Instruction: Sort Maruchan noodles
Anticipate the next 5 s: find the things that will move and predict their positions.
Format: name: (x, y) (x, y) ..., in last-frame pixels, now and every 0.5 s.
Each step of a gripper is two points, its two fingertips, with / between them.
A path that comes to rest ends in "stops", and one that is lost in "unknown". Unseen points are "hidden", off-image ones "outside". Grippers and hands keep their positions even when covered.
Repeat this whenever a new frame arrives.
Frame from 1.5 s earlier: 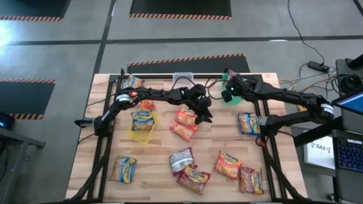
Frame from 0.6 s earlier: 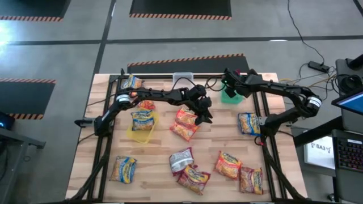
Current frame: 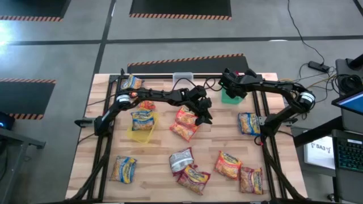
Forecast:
robot's left gripper: (212, 120)/(212, 124) (212, 119)/(212, 123) (210, 120)/(210, 124) (205, 126)/(204, 130) (194, 130)/(194, 135) (183, 117)/(184, 123) (185, 117)/(187, 123) (179, 116)/(181, 123) (175, 113)/(179, 119) (169, 110)/(174, 114) (171, 112)/(176, 114)
robot's right gripper: (242, 81)/(242, 80) (241, 82)/(244, 80) (237, 80)/(241, 78) (223, 96)/(226, 94) (221, 112)/(224, 109) (213, 119)/(215, 116) (212, 120)/(214, 117) (212, 120)/(214, 117) (211, 124)/(213, 121) (209, 122)/(211, 119) (203, 120)/(205, 118)

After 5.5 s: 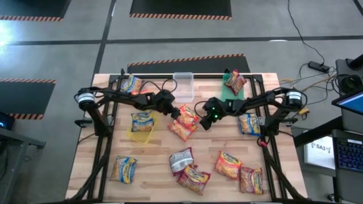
orange noodle packet: (187, 116) (188, 116) (189, 118) (189, 118) (188, 108) (187, 98) (185, 89) (183, 84) (180, 79) (181, 80) (182, 82)
robot's left gripper: (176, 112)/(181, 114) (184, 114)/(187, 115) (186, 118)/(187, 119) (188, 118)/(188, 118) (189, 117)/(189, 117) (189, 108)/(189, 108) (180, 85)/(180, 85) (179, 78)/(179, 78) (178, 79)/(178, 79) (178, 75)/(181, 78) (180, 67)/(184, 71)
robot's right gripper: (199, 122)/(201, 120) (196, 121)/(198, 119) (195, 120)/(197, 117) (195, 120)/(197, 117) (197, 120)/(198, 118) (203, 119)/(205, 117) (203, 118)/(204, 115) (203, 118)/(205, 116) (204, 119)/(205, 116) (205, 120)/(207, 117) (209, 121)/(211, 118)

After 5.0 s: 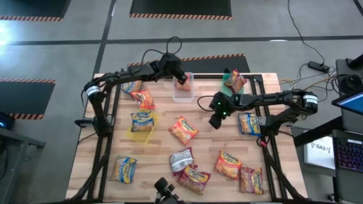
orange noodle packet: (228, 165) (228, 165) (228, 165) (228, 165) (228, 164) (228, 162) (227, 159) (221, 150) (215, 141) (209, 135) (204, 132)
robot's left gripper: (180, 67)/(184, 71) (185, 86)/(189, 91) (180, 111)/(182, 118) (182, 119)/(184, 125) (183, 120)/(185, 126) (183, 120)/(185, 126) (183, 119)/(185, 126) (183, 119)/(185, 125) (185, 124)/(186, 130) (190, 128)/(192, 135) (195, 126)/(197, 136)
robot's right gripper: (209, 121)/(211, 118) (212, 124)/(214, 122) (216, 147)/(218, 144) (228, 157)/(230, 153) (226, 155)/(228, 149) (228, 160)/(230, 153) (227, 154)/(228, 151) (225, 152)/(225, 152) (218, 139)/(218, 139) (210, 130)/(210, 130) (207, 129)/(207, 129)

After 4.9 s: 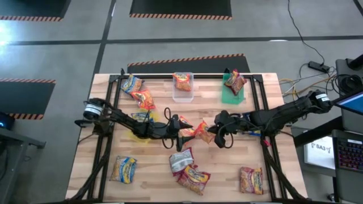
orange noodle packet: (205, 132) (200, 130) (199, 130) (198, 128) (197, 122) (199, 100) (188, 81) (186, 82) (185, 83) stops
robot's left gripper: (193, 127)/(195, 136) (197, 122)/(201, 133) (198, 123)/(200, 131) (199, 129)/(200, 129) (199, 125)/(199, 125) (195, 99)/(195, 99) (185, 82)/(185, 82) (181, 81)/(181, 81) (181, 83)/(181, 83) (177, 80)/(181, 83) (173, 72)/(179, 76)
robot's right gripper: (208, 130)/(208, 130) (205, 128)/(205, 128) (204, 128)/(204, 128) (204, 128)/(204, 127) (205, 126)/(206, 120) (206, 115)/(208, 109) (207, 111)/(209, 106) (208, 112)/(210, 106) (208, 112)/(210, 106) (208, 113)/(211, 107) (211, 114)/(214, 109)

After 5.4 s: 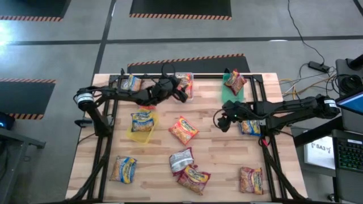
blue noodle packet: (249, 124) (249, 124) (249, 124) (249, 124) (250, 123) (243, 122) (223, 125) (209, 126) (204, 128) (202, 131) (205, 130)
robot's left gripper: (182, 79)/(188, 85) (191, 96)/(196, 103) (192, 99)/(196, 106) (191, 100)/(196, 106) (190, 100)/(195, 107) (190, 100)/(195, 107) (192, 110)/(194, 118) (189, 117)/(190, 125) (191, 122)/(191, 130) (190, 123)/(190, 132) (190, 134)/(188, 142)
robot's right gripper: (218, 119)/(222, 115) (223, 121)/(227, 117) (232, 122)/(237, 119) (237, 122)/(242, 118) (240, 122)/(244, 119) (231, 123)/(231, 123) (216, 124)/(216, 124) (206, 123)/(206, 123) (206, 128)/(206, 128) (202, 131)/(201, 131) (208, 128)/(208, 128)

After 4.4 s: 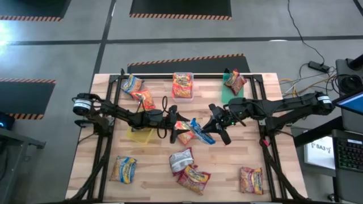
blue noodle packet: (202, 131) (205, 130) (205, 135) (204, 141) (204, 144) (204, 144) (204, 144) (204, 144) (204, 145) (203, 146) (202, 147)
robot's left gripper: (190, 122)/(190, 130) (190, 132)/(189, 139) (193, 137)/(190, 145) (194, 132)/(191, 141) (192, 134)/(191, 142) (193, 133)/(195, 139) (191, 144)/(194, 146) (189, 144)/(194, 145) (194, 150)/(198, 151) (191, 148)/(196, 149) (193, 147)/(196, 148)
robot's right gripper: (202, 130)/(202, 130) (207, 128)/(207, 128) (209, 128)/(209, 128) (214, 136)/(214, 136) (219, 136)/(219, 136) (220, 141)/(220, 141) (220, 144)/(221, 141) (214, 146)/(214, 141) (209, 147)/(209, 143) (205, 151)/(205, 146) (205, 152)/(205, 147)

